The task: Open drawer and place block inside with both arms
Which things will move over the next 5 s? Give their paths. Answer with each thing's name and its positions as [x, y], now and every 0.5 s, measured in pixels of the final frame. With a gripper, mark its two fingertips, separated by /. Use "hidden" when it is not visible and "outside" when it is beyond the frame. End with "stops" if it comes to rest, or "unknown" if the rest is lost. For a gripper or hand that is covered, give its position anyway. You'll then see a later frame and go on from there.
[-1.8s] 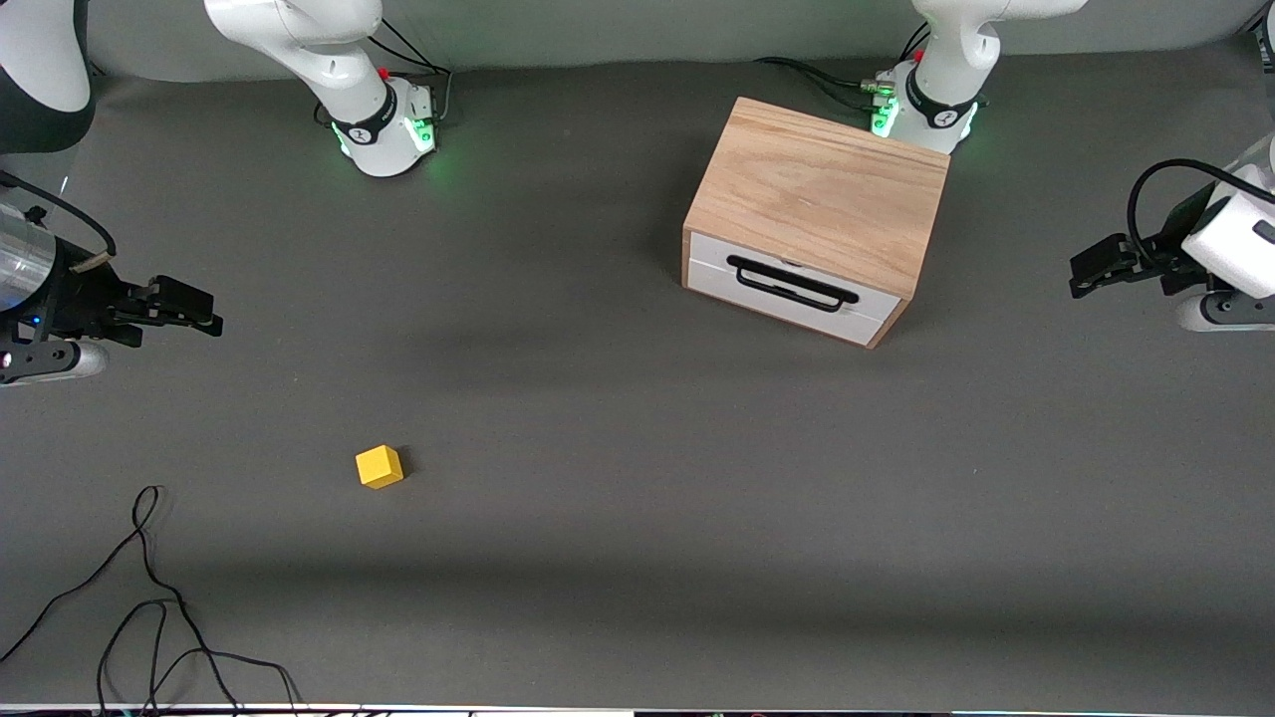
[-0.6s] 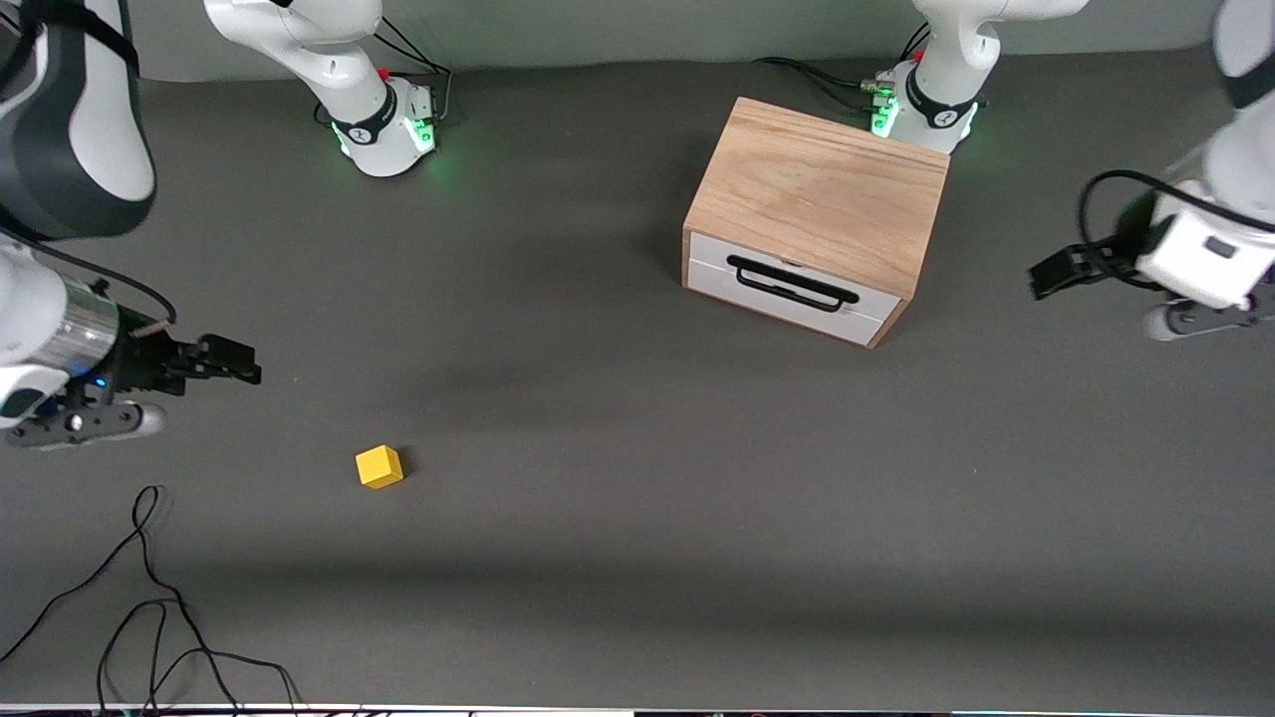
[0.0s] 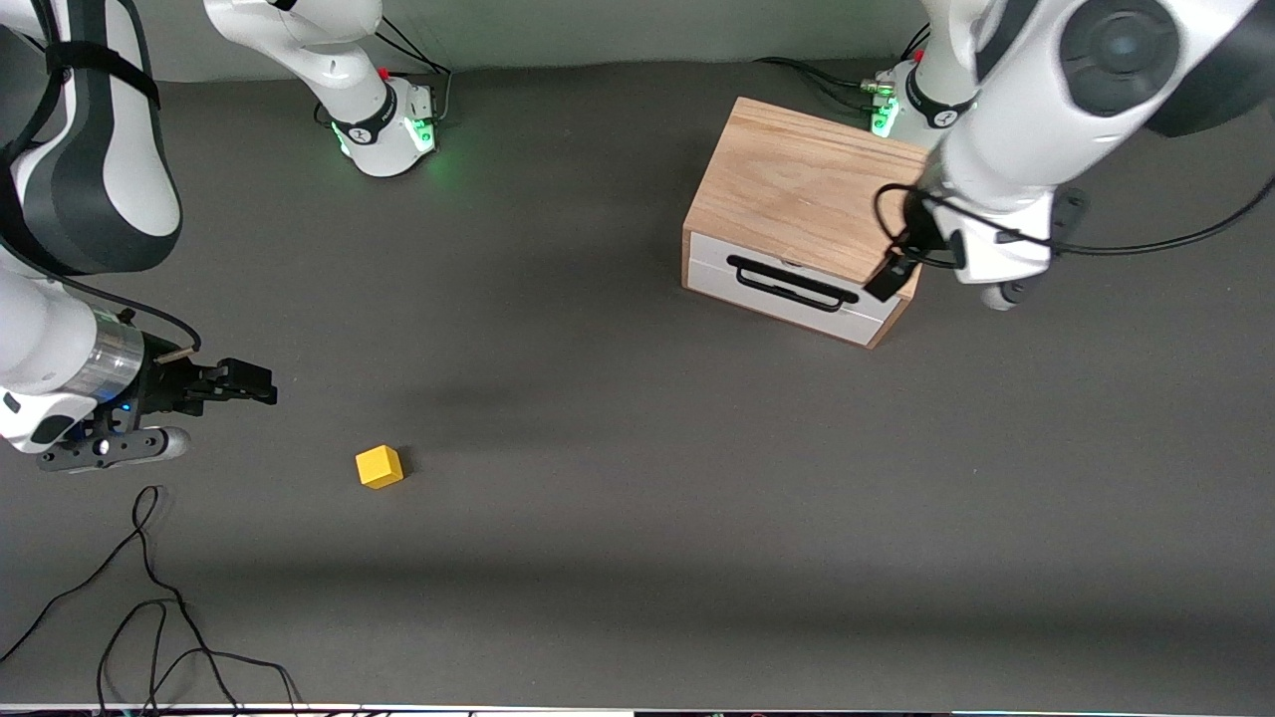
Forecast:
white-fronted wooden drawer: [803, 255] [803, 255] [803, 255] [803, 255] [803, 255] [802, 256] [802, 258] [801, 260] [796, 274] [790, 289] [781, 308]
robot's left gripper: [875, 285]/[917, 226] [802, 277]/[829, 212] [783, 318]/[805, 258] [773, 341]/[794, 286] [774, 349]/[793, 296] [774, 348]/[793, 295] [778, 343]/[797, 290] [771, 357]/[790, 305] [760, 394]/[780, 340] [754, 404]/[774, 350] [746, 422]/[767, 368]
robot's right gripper: [204, 407]/[272, 397] [215, 416]/[282, 406] [249, 439]/[313, 428] [268, 457]/[329, 447] [288, 467]/[347, 457] [323, 472]/[380, 459] [350, 466]/[403, 452] [355, 467]/[405, 453] [367, 466]/[399, 457] stops

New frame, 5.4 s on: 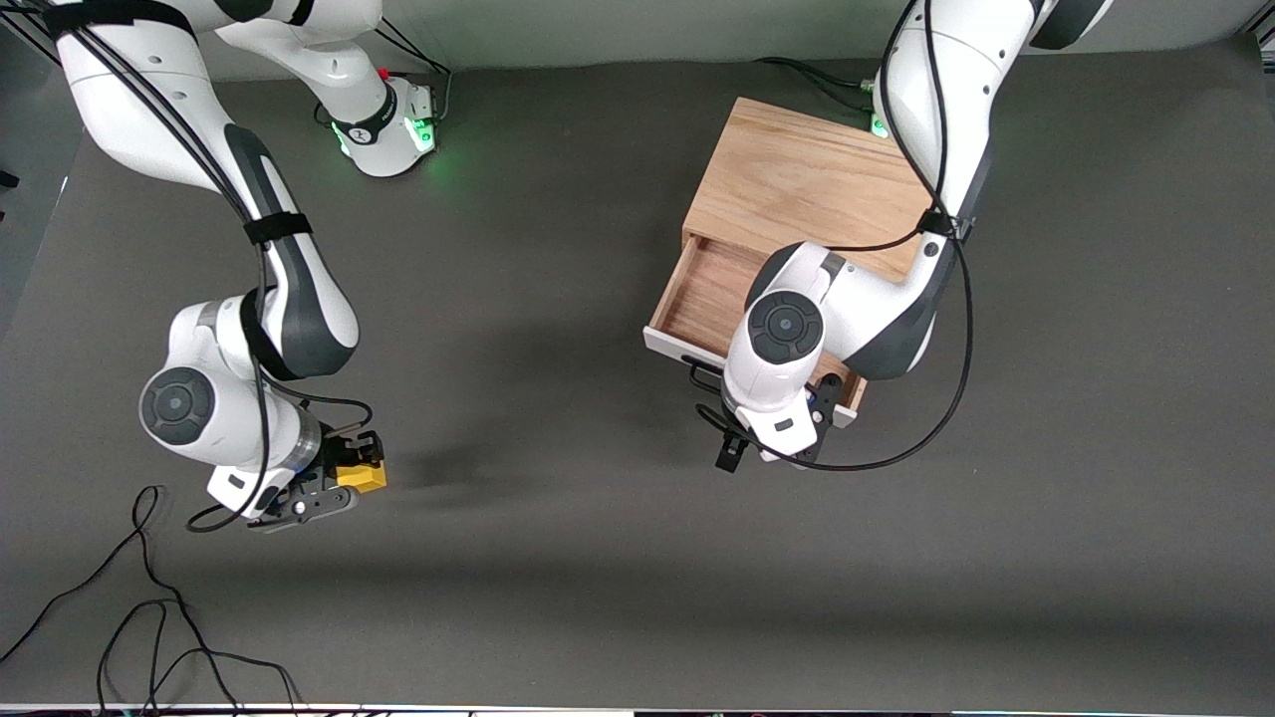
yellow block: [361, 472] [318, 460] [346, 445] [466, 385] [639, 312] [721, 304] [733, 303] stops
robot's left gripper: [729, 456]/[750, 403] [741, 484]/[762, 428] [915, 462]/[954, 401] [1099, 343]/[1176, 310] [1151, 285]/[1240, 281] [1124, 270]/[1213, 271] [1108, 277]/[1196, 277] [1093, 277]/[1181, 279] stops
robot's right gripper: [341, 472]/[374, 462] [297, 457]/[334, 448] [309, 446]/[346, 441] [446, 376]/[485, 380] [635, 278]/[674, 287] [707, 293]/[741, 303] [713, 303]/[745, 313] [723, 290]/[756, 301] [716, 287]/[771, 305] [594, 303]/[662, 324] [356, 368]/[424, 384]

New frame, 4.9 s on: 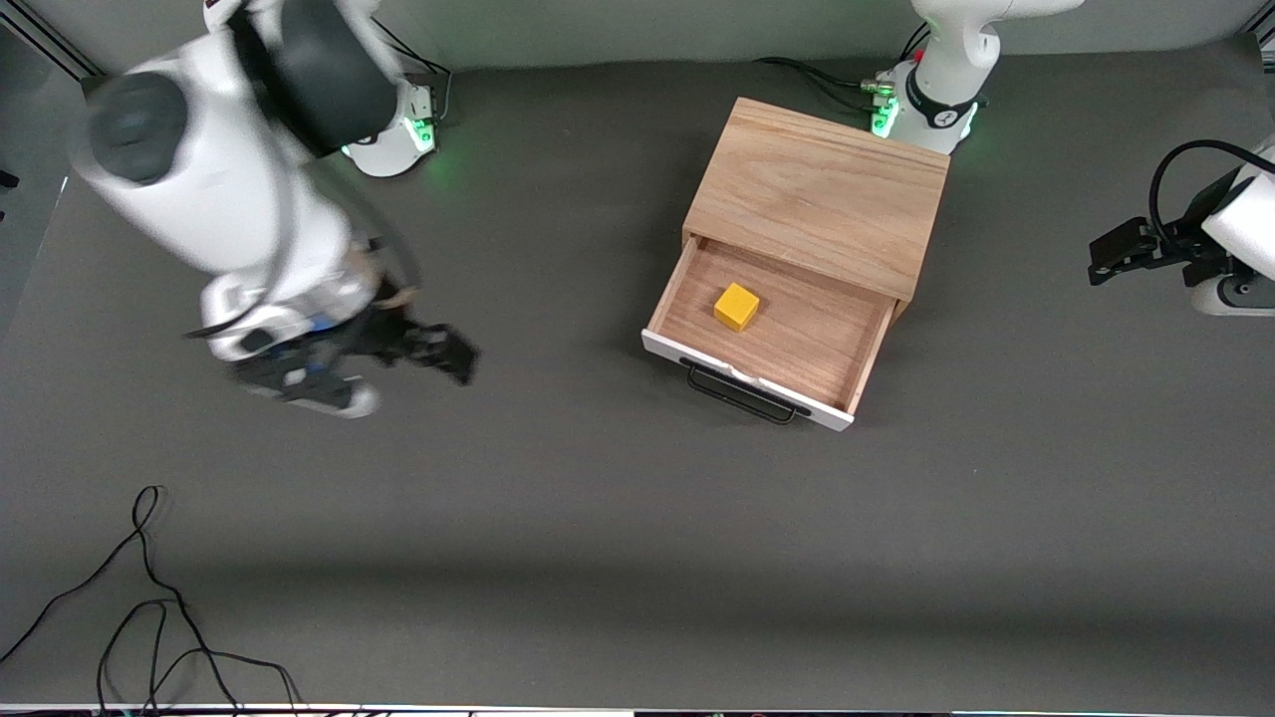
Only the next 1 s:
robot's right gripper: [395, 361]/[464, 378] [214, 355]/[280, 365] [179, 343]/[249, 341]

